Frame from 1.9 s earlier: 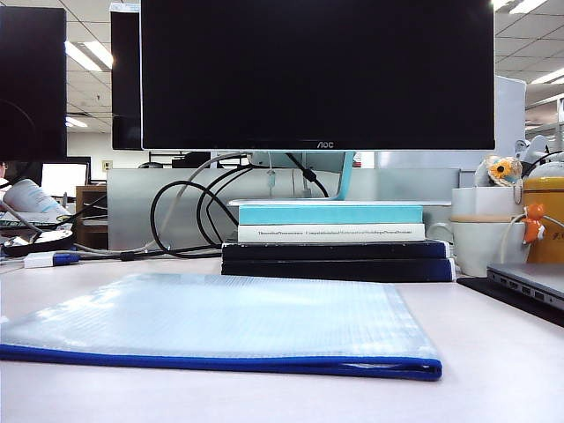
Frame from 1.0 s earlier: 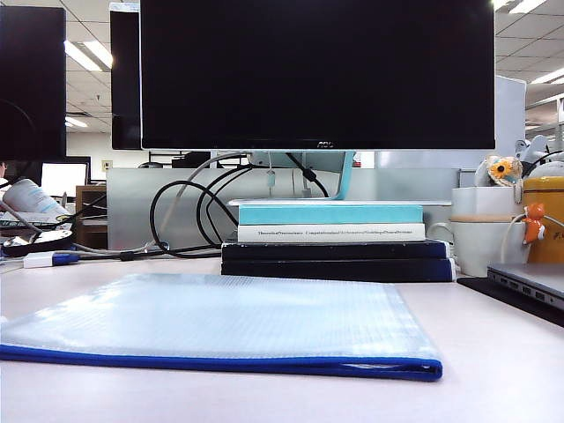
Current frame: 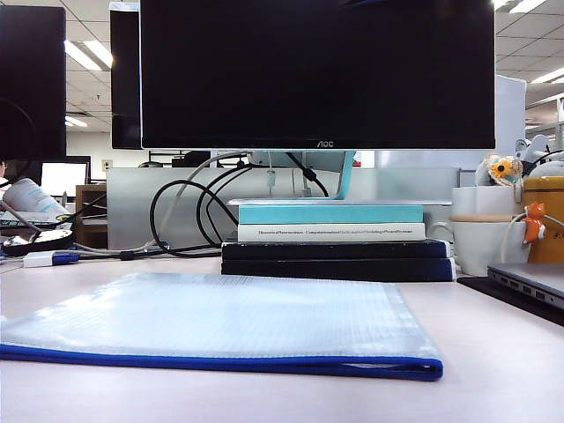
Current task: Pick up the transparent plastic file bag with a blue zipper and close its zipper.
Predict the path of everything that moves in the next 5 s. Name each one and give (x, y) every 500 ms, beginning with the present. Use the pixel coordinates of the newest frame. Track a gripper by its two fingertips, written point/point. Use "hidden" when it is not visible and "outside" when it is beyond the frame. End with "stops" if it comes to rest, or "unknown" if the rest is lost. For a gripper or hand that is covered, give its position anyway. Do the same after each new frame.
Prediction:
transparent file bag with blue zipper: (225, 321) (225, 321) (225, 321) (225, 321) (225, 321) (246, 265) (275, 189) (274, 171) (272, 174) (271, 178) (269, 178)
robot's left gripper: outside outside outside outside outside outside outside outside (171, 36)/(150, 20) (167, 18)/(167, 18) (166, 20)/(165, 19)
robot's right gripper: (335, 17)/(336, 19) (121, 94)/(125, 96) outside outside outside (1, 178)/(9, 177) outside outside outside outside outside

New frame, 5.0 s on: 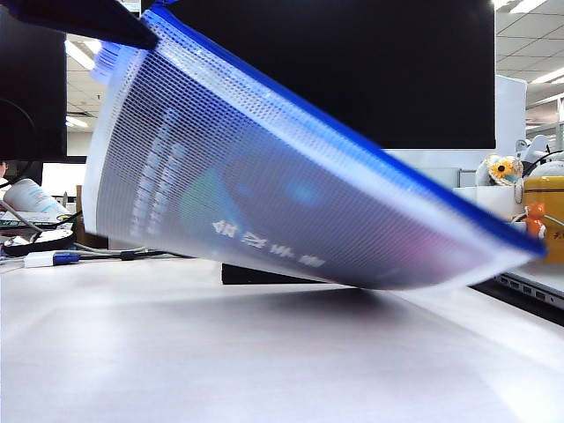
transparent file bag with blue zipper: (269, 178) (245, 162) (226, 168) (202, 180) (189, 199) (176, 330) stops
robot's left gripper: (165, 20)/(164, 19) outside (117, 18)/(116, 18) (86, 50)/(86, 51) (91, 51)/(90, 52) (77, 62)/(79, 70) outside outside outside outside outside
robot's right gripper: outside (337, 35)/(341, 37) (443, 141)/(446, 141) (492, 149)/(503, 149) (424, 121)/(454, 143) (410, 106)/(448, 130) outside outside outside outside outside

